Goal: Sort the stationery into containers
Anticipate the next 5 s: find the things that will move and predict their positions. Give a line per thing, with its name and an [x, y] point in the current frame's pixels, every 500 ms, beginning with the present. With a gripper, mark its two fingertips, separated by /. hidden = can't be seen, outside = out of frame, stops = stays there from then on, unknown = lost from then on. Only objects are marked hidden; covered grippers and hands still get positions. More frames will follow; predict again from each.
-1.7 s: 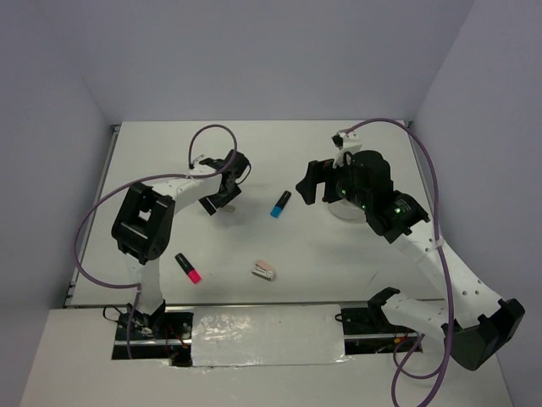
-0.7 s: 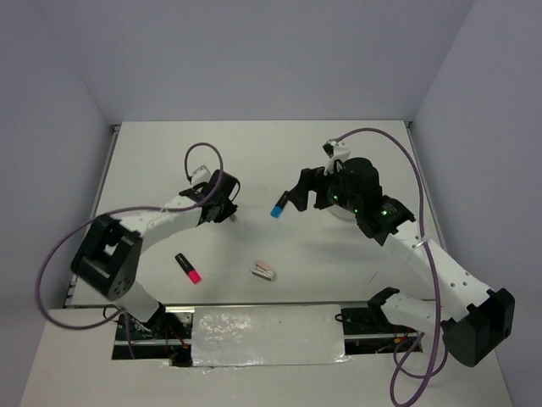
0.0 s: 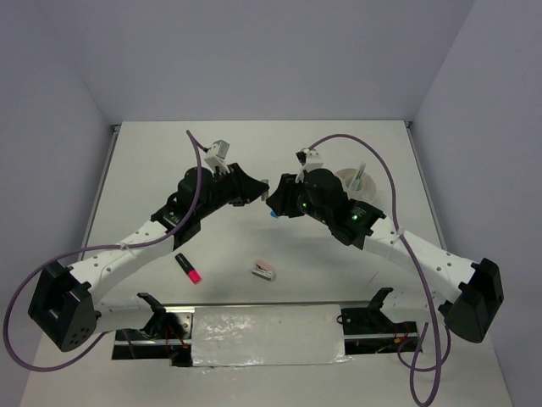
small beige eraser: [265, 190] [265, 190] [265, 190] [266, 189] [266, 189] [266, 189] [268, 187] [291, 184] [335, 192] stops
robot's left gripper: [263, 185]/[267, 185] [262, 187]/[267, 187] [264, 187]/[268, 187] [265, 185]/[270, 184] [264, 185]/[269, 185] [264, 186]/[269, 185] [256, 183]/[274, 181] [217, 168]/[244, 158] [174, 195]/[205, 191] [167, 217]/[198, 218] [166, 215]/[198, 216]
robot's right gripper: [267, 200]/[278, 199] [260, 201]/[274, 199] [261, 199]/[269, 198] [263, 197]/[265, 197] [262, 195]/[271, 195] [265, 194]/[269, 194] [263, 196]/[265, 196] [292, 173]/[295, 173] [339, 158]/[341, 160] [348, 169]/[349, 170] [348, 169]/[350, 170]

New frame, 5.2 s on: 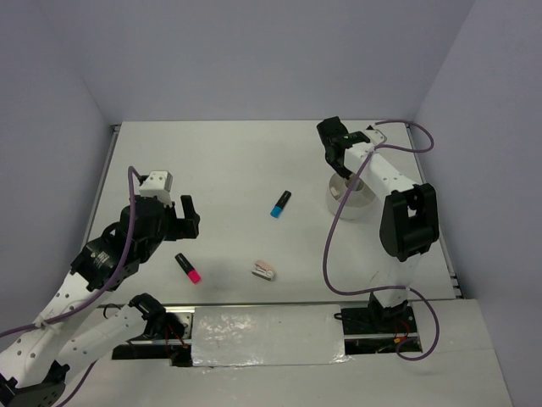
pink mini stapler: [263, 270] [263, 270] [263, 270] [263, 270] [263, 270] [263, 270] [263, 271] [263, 271] [263, 275] [273, 253] [282, 236]
robot's left gripper: [167, 215]/[198, 216] [167, 215]/[199, 217] [169, 215]/[200, 217] [185, 227]/[214, 220] [230, 260]/[256, 247] [247, 265]/[271, 252] [247, 272]/[271, 260] [250, 275]/[269, 266] [254, 271]/[263, 267] [265, 245]/[274, 240] [272, 232]/[281, 226]
robot's right gripper: [348, 170]/[349, 172] [346, 167]/[350, 172] [306, 140]/[322, 147] [293, 173]/[322, 172] [314, 182]/[346, 182] [322, 190]/[353, 190] [316, 193]/[347, 192] [313, 195]/[343, 193] [302, 210]/[328, 206] [297, 233]/[313, 233] [291, 232]/[300, 233]

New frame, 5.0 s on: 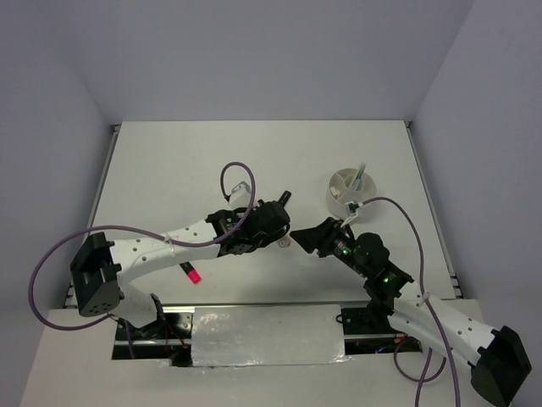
pink mini stapler: [282, 237] [283, 232] [284, 230] [327, 201] [375, 186] [384, 181] [374, 181] [370, 189] [368, 192] [368, 192] hidden
robot's left gripper: [272, 232]/[281, 226] [274, 227]/[283, 221] [269, 227]/[289, 211] [240, 200]/[263, 182] [207, 205]/[238, 205] [197, 223]/[226, 230] [198, 222]/[227, 231] [198, 223]/[227, 231] [193, 223]/[224, 228] [165, 250]/[191, 233] [168, 266]/[187, 247]
robot's right gripper: [291, 232]/[300, 233] [282, 234]/[289, 234] [282, 230]/[287, 230] [320, 209]/[327, 210] [384, 185]/[392, 190] [375, 185]/[382, 189] [371, 182]/[378, 186] [369, 185]/[377, 190] [362, 176]/[381, 185] [322, 172]/[348, 172] [313, 190]/[338, 188]

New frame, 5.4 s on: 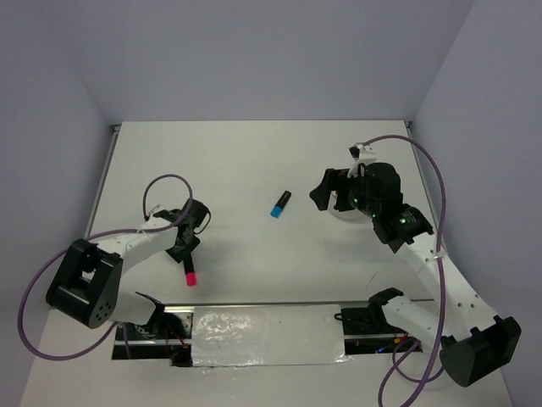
black highlighter with pink cap: [189, 269] [191, 278] [193, 286] [193, 286] [193, 286] [194, 285] [195, 284] [203, 278] [226, 265] [241, 256] [256, 240]
robot's left gripper: [180, 257]/[189, 249] [186, 252]/[186, 251] [173, 258]/[191, 240] [171, 288]/[185, 268] [174, 293]/[189, 273] [180, 295]/[192, 277] [186, 285]/[193, 276] [193, 280]/[204, 272] [221, 261]/[230, 257] [237, 251]/[246, 251] [254, 232]/[262, 235]
robot's right gripper: [311, 193]/[335, 191] [301, 198]/[323, 194] [297, 201]/[319, 196] [293, 203]/[315, 198] [293, 205]/[314, 198] [292, 206]/[313, 199] [291, 206]/[312, 199] [291, 207]/[312, 199] [292, 207]/[313, 199] [294, 206]/[316, 204] [271, 221]/[288, 220]

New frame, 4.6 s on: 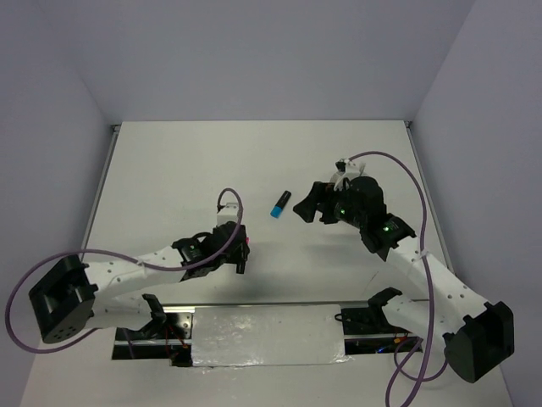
black highlighter with pink cap: [243, 255] [257, 240] [260, 243] [265, 240] [326, 203] [358, 195] [358, 193] [355, 197] [355, 202] stops
robot's left gripper: [239, 248]/[248, 249] [256, 232]/[264, 235] [262, 233]/[269, 238] [249, 223]/[273, 234] [228, 217]/[258, 221] [215, 222]/[245, 227] [216, 223]/[246, 229] [218, 223]/[247, 230] [226, 224]/[255, 231] [249, 209]/[276, 216] [270, 197]/[293, 206]
robot's right gripper: [294, 207]/[315, 206] [267, 225]/[283, 223] [264, 225]/[266, 224] [263, 223]/[266, 223] [328, 189]/[332, 190] [375, 184]/[378, 186] [370, 183]/[373, 185] [366, 187]/[369, 189] [357, 182]/[375, 195] [353, 171]/[374, 182] [340, 183]/[362, 188]

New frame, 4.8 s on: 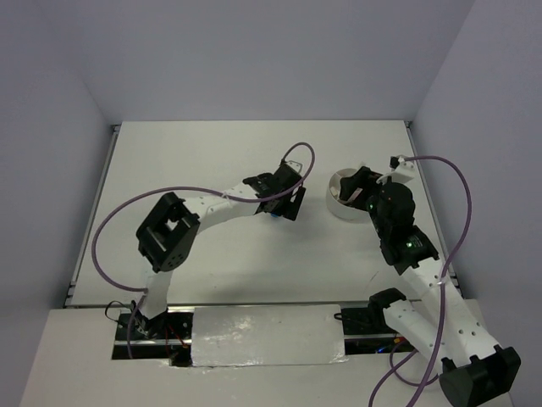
black highlighter with blue cap: [281, 204] [281, 204] [281, 204] [278, 206] [265, 212] [258, 213] [255, 212] [253, 210] [253, 208] [258, 205] [263, 210]
robot's left gripper: [267, 204]/[290, 213] [269, 197]/[289, 206] [276, 194]/[290, 201] [279, 198]/[286, 200] [255, 208]/[263, 207] [253, 209]/[259, 204] [249, 206]/[255, 200] [245, 204]/[251, 198] [246, 202]/[252, 196] [238, 206]/[257, 191] [230, 197]/[253, 197]
robot's right gripper: [343, 178]/[365, 185] [339, 185]/[361, 189] [346, 185]/[368, 189] [345, 186]/[367, 190] [313, 195]/[333, 193] [269, 215]/[287, 208] [262, 216]/[278, 211] [262, 211]/[278, 206] [252, 219]/[260, 215] [252, 219]/[255, 217] [269, 220]/[271, 217]

